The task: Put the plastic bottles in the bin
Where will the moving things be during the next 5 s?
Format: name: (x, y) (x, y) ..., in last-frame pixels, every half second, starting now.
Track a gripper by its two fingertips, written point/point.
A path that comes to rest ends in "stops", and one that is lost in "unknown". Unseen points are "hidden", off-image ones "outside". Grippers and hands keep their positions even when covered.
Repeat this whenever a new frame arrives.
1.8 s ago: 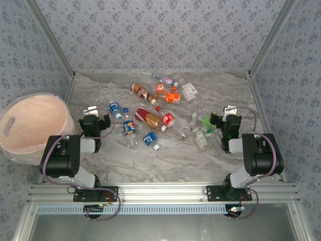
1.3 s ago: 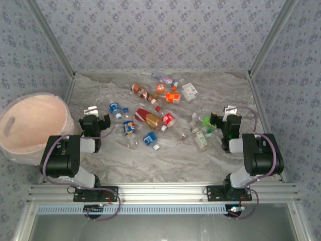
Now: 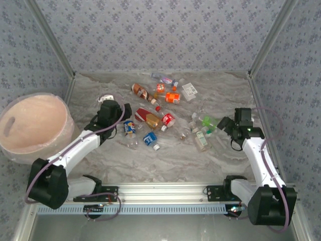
clear bottle with green-ringed cap: (215, 141) (215, 141) (213, 140) (213, 140) (213, 140) (213, 140) (206, 133) (185, 118) (168, 112) (160, 112) (150, 109)
robot's left gripper: (109, 111)/(126, 106) (106, 113)/(123, 107) (105, 114)/(121, 107) (106, 115)/(121, 108) (106, 116)/(122, 109) (107, 116)/(122, 109) (108, 112)/(124, 105) (133, 100)/(146, 98) (150, 96)/(163, 95) (155, 96)/(160, 95) (146, 92)/(152, 90)
robot's right gripper: (223, 125)/(238, 137) (209, 139)/(227, 145) (203, 140)/(222, 144) (209, 140)/(227, 144) (206, 143)/(223, 146) (206, 148)/(220, 151) (205, 142)/(216, 144) (183, 127)/(193, 125) (164, 122)/(173, 119) (158, 123)/(166, 120) (160, 126)/(172, 115)

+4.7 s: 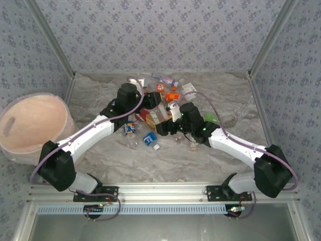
clear bottle with green-ringed cap: (159, 112) (140, 107) hidden hidden hidden hidden hidden hidden hidden hidden hidden
robot's left gripper: (155, 96)/(160, 95) (137, 91)/(143, 89) (92, 75)/(101, 73) (32, 81)/(44, 76) (30, 107)/(39, 100) (45, 109)/(53, 101) (37, 109)/(51, 92) (61, 90)/(75, 77) (96, 82)/(108, 76) stops
robot's right gripper: (156, 126)/(166, 120) (169, 114)/(184, 104) (182, 98)/(200, 96) (185, 93)/(203, 94) (187, 94)/(205, 95) (190, 96)/(208, 98) (204, 104)/(222, 108) (214, 111)/(229, 121) (215, 101)/(219, 118) (216, 104)/(216, 121) (217, 108)/(216, 125)

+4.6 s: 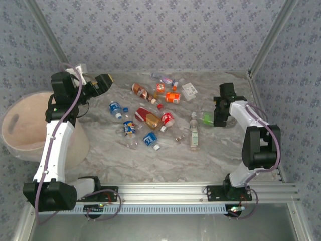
bottle with bright green label: (212, 119) (212, 119) (212, 119) (211, 112) (205, 105) (193, 101) (189, 98) (189, 97) (164, 85) (140, 73) (125, 66)
robot's left gripper: (98, 84)/(110, 78) (97, 85)/(110, 78) (99, 87)/(112, 80) (117, 92)/(129, 88) (147, 103)/(156, 103) (179, 104)/(187, 114) (183, 100)/(189, 109) (184, 100)/(189, 106) (170, 94)/(177, 99) (146, 83)/(156, 85) (89, 78)/(102, 76)
robot's right gripper: (216, 105)/(216, 122) (216, 108)/(215, 125) (213, 114)/(212, 124) (215, 109)/(216, 118) (204, 92)/(209, 98) (191, 91)/(197, 96) (185, 93)/(190, 97) (184, 91)/(191, 98) (192, 86)/(203, 93) (200, 94)/(212, 102) (201, 93)/(213, 101)

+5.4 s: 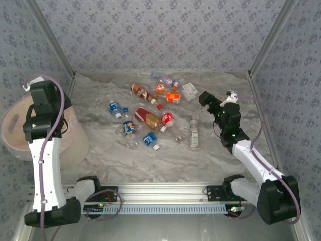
square bottle with white-green label: (194, 136) (194, 136) (194, 136) (194, 136) (194, 136) (194, 136) (195, 135) (191, 130) (181, 116) (169, 110) (160, 109)
robot's left gripper: (47, 102)/(59, 95) (52, 116)/(60, 107) (49, 115)/(62, 98) (73, 97)/(88, 86) (114, 84)/(130, 78) (133, 91)/(149, 87) (129, 91)/(146, 87) (129, 92)/(146, 89) (139, 95)/(153, 94) (148, 95)/(160, 92) (155, 97)/(163, 94)
robot's right gripper: (204, 92)/(217, 100) (199, 94)/(213, 100) (196, 105)/(211, 111) (193, 124)/(209, 128) (189, 135)/(206, 136) (188, 138)/(203, 138) (190, 141)/(201, 142) (192, 141)/(201, 142) (183, 124)/(192, 124) (165, 118)/(172, 115) (158, 116)/(164, 113)

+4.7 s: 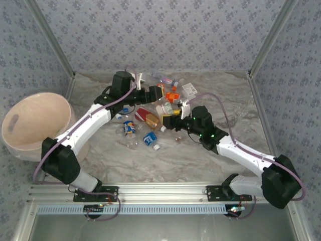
square bottle with white-green label: (165, 110) (157, 109) (156, 107) hidden hidden hidden hidden hidden hidden hidden hidden
robot's left gripper: (151, 97)/(163, 93) (155, 96)/(162, 94) (154, 94)/(159, 92) (139, 95)/(146, 94) (111, 78)/(120, 77) (39, 79)/(51, 76) (16, 113)/(27, 107) (24, 124)/(37, 117) (35, 105)/(55, 92) (87, 88)/(107, 81) (107, 98)/(122, 91)
robot's right gripper: (162, 117)/(169, 113) (155, 116)/(162, 112) (157, 117)/(167, 110) (177, 106)/(193, 103) (184, 101)/(200, 102) (186, 97)/(201, 99) (186, 95)/(201, 97) (185, 96)/(201, 99) (180, 100)/(196, 102) (176, 114)/(192, 114) (171, 130)/(183, 126)

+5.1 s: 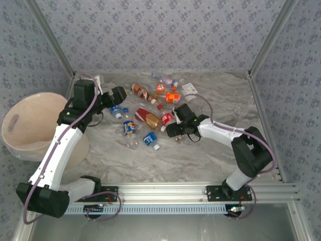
red-label cola bottle: (171, 124) (171, 124) (171, 122) (171, 113) (159, 100) (149, 97) (144, 100) (143, 100) (143, 100) (136, 96) (126, 97)
robot's left gripper: (108, 98)/(123, 92) (109, 103)/(124, 96) (111, 109)/(125, 99) (114, 110)/(127, 102) (129, 98)/(140, 91) (139, 87)/(150, 82) (140, 81)/(146, 78) (140, 80)/(144, 78) (139, 79)/(143, 78) (128, 73)/(132, 72) (90, 58)/(99, 56)
robot's right gripper: (170, 131)/(183, 127) (171, 134)/(182, 130) (174, 135)/(182, 132) (172, 127)/(181, 124) (158, 111)/(166, 109) (148, 114)/(156, 110) (144, 117)/(151, 113) (143, 117)/(150, 113) (144, 116)/(155, 107) (169, 100)/(185, 95) (169, 102)/(184, 97)

